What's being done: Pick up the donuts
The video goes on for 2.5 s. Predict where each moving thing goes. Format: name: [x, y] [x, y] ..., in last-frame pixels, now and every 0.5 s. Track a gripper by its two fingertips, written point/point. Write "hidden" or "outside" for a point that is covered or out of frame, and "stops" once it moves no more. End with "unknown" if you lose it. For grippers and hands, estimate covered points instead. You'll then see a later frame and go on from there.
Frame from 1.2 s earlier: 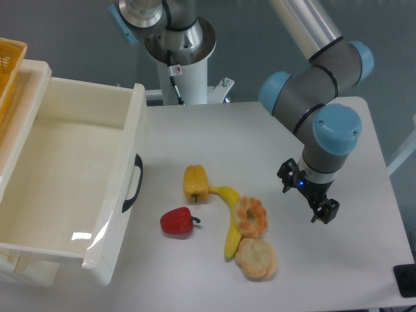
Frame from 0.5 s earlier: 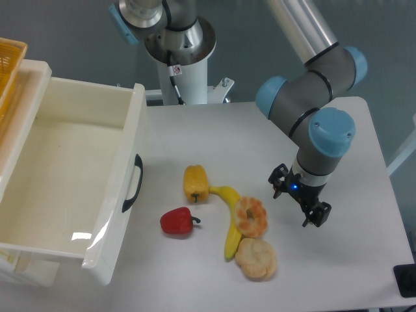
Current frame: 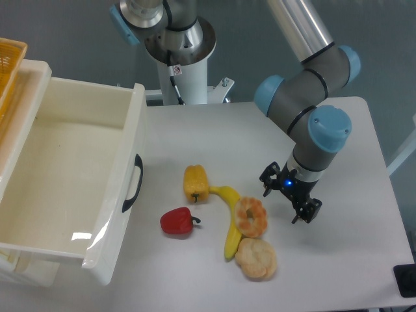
orange glazed ring donut: [251, 216] [251, 216] [251, 217] [250, 217] [267, 223] [294, 229]
gripper: [293, 220]/[267, 195] [275, 211]/[250, 187] [257, 214]/[234, 188] [247, 208]/[239, 200] [254, 209]/[254, 209] [289, 213]/[289, 213]

